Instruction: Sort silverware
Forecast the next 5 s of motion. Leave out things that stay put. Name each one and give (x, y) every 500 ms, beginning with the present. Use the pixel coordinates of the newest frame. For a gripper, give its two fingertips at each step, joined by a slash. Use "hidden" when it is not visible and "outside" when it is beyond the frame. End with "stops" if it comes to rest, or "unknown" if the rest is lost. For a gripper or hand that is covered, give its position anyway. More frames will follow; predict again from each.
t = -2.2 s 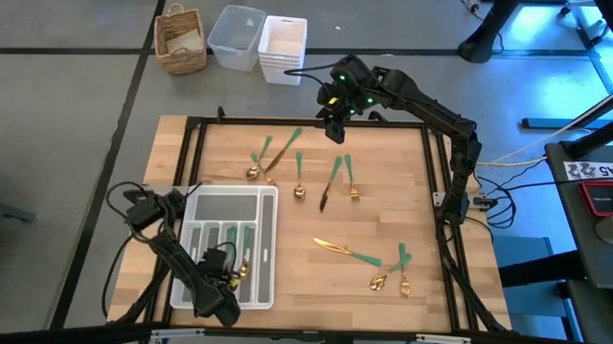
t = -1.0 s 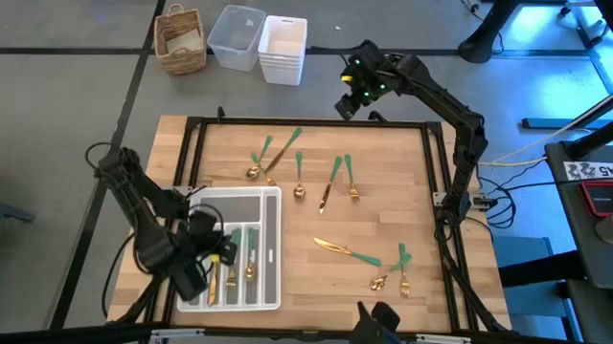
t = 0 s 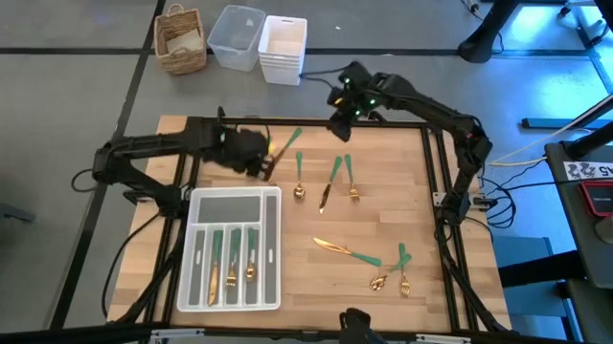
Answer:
green-handled gold spoon: (260, 159) (260, 159) (260, 159) (260, 159) (260, 159) (260, 157) (260, 155) (260, 153) (245, 175) (248, 228) (254, 258)
robot's left gripper: (252, 164)/(259, 167) (260, 150)/(266, 152) (256, 152)/(261, 155) (259, 151)/(264, 154) (261, 150)/(266, 153) (260, 155)/(265, 158) (262, 156)/(262, 157) (266, 149)/(266, 149) (247, 167)/(248, 167) (251, 219)/(251, 219) (259, 256)/(259, 256)
robot's right gripper: (327, 130)/(329, 123) (343, 122)/(345, 113) (343, 138)/(345, 131) (342, 148)/(345, 140) (338, 163)/(340, 154) (338, 166)/(339, 157) (337, 165)/(339, 156) (338, 164)/(339, 155) (343, 139)/(346, 130) (336, 120)/(339, 112) (328, 130)/(330, 122)

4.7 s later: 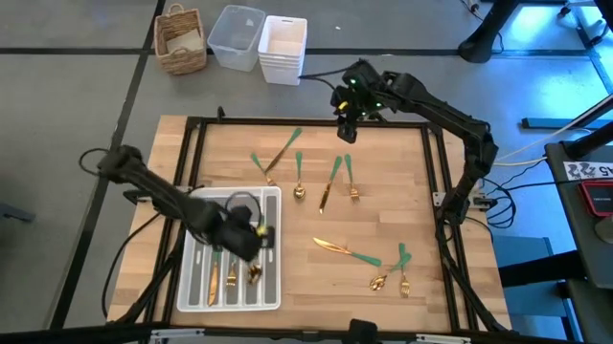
robot's left gripper: (261, 244)/(261, 244) (255, 256)/(255, 256) (253, 251)/(254, 251) (253, 254)/(254, 254) (249, 257)/(255, 257) (257, 241)/(264, 241) (288, 180)/(295, 180) (296, 160)/(302, 161) stops
robot's right gripper: (333, 124)/(335, 115) (327, 131)/(329, 122) (328, 132)/(330, 124) (329, 132)/(330, 124) (329, 132)/(330, 124) (332, 130)/(333, 122) (351, 124)/(353, 115) (364, 149)/(367, 141) (370, 211)/(370, 203) (391, 257)/(389, 247) (390, 282)/(386, 273)

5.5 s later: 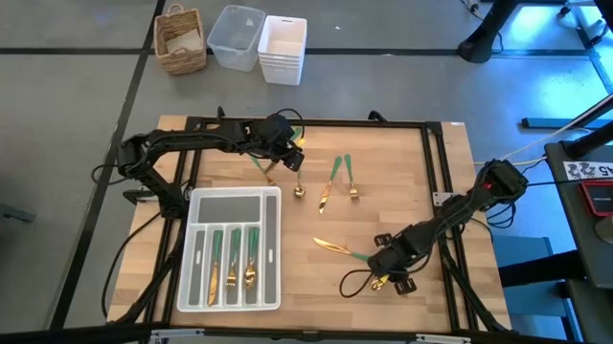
green-handled gold spoon: (390, 273) (389, 269) (386, 267) (372, 250) (346, 201) (337, 200) (338, 200) (338, 200) (338, 200) (325, 190) (283, 172)
robot's left gripper: (295, 156)/(300, 159) (295, 156)/(300, 159) (296, 157)/(301, 159) (304, 180)/(305, 183) (305, 199)/(304, 204) (307, 197)/(307, 202) (313, 194)/(312, 198) (312, 201)/(312, 203) (312, 202)/(312, 202) (306, 187)/(306, 187) (259, 179)/(259, 179)
robot's right gripper: (390, 279)/(386, 270) (387, 273)/(386, 270) (386, 273)/(386, 273) (368, 252)/(368, 251) (342, 200)/(342, 199) (329, 197)/(329, 196) (327, 197)/(327, 196) (325, 197)/(326, 197) (324, 201)/(325, 198) (318, 201)/(320, 195) (337, 187)/(338, 181)

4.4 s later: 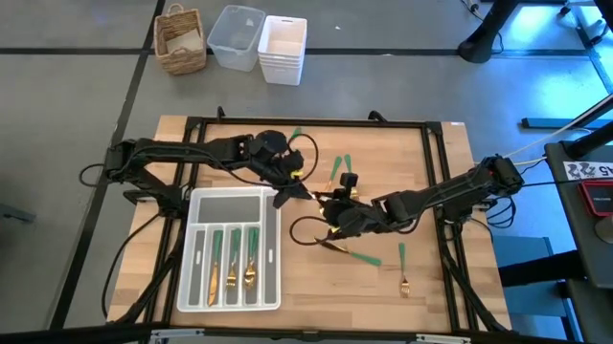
green-handled gold spoon: (335, 196) (285, 164) (272, 202) (258, 239) (251, 258) stops
robot's left gripper: (311, 194)/(311, 194) (272, 175)/(272, 175) (238, 211)/(238, 211) (239, 252)/(239, 252) (239, 265)/(239, 265) (241, 265)/(241, 265) (248, 273)/(250, 278) (251, 276)/(254, 284) (273, 243)/(275, 252) (258, 201)/(259, 210) (252, 188)/(253, 196)
robot's right gripper: (319, 203)/(320, 197) (331, 190)/(332, 184) (355, 189)/(356, 183) (357, 202)/(358, 196) (358, 203)/(358, 196) (357, 203)/(357, 196) (357, 205)/(357, 198) (369, 205)/(369, 199) (359, 221)/(360, 215) (311, 210)/(312, 204) (308, 206)/(308, 200)

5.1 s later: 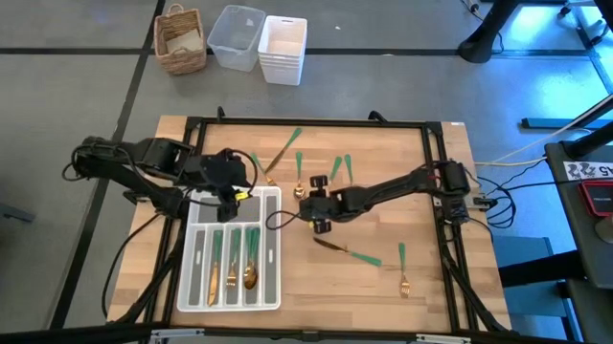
green-handled gold spoon: (299, 177) (299, 177) (300, 178) (300, 178) (300, 178) (301, 176) (313, 182) stops
robot's right gripper: (309, 203)/(309, 198) (303, 199)/(303, 194) (303, 198)/(302, 193) (301, 208)/(300, 203) (301, 203)/(300, 199) (301, 194)/(301, 190) (300, 194)/(300, 194) (299, 191)/(298, 191) (293, 193)/(292, 187) stops

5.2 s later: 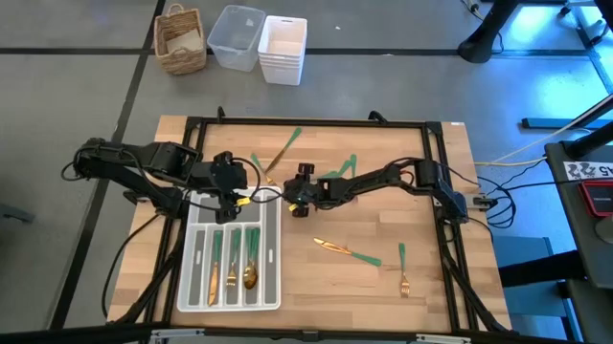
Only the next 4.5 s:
green-handled gold spoon: (311, 181) (310, 180) (309, 179) (310, 178) (289, 195) (267, 243) (263, 274) (255, 271) (252, 263) (252, 261)
robot's left gripper: (247, 188)/(248, 197) (247, 188)/(248, 197) (247, 188)/(248, 197) (240, 184)/(241, 193) (216, 171)/(218, 178) (228, 174)/(231, 179) (251, 193)/(256, 199) (261, 201)/(266, 207) stops
robot's right gripper: (291, 190)/(292, 180) (290, 191)/(292, 183) (290, 188)/(290, 187) (293, 180)/(293, 180) (263, 213)/(263, 213) (258, 274)/(258, 273) (265, 307)/(265, 307) (254, 302)/(254, 302) (252, 292)/(252, 292) (252, 292)/(250, 290)

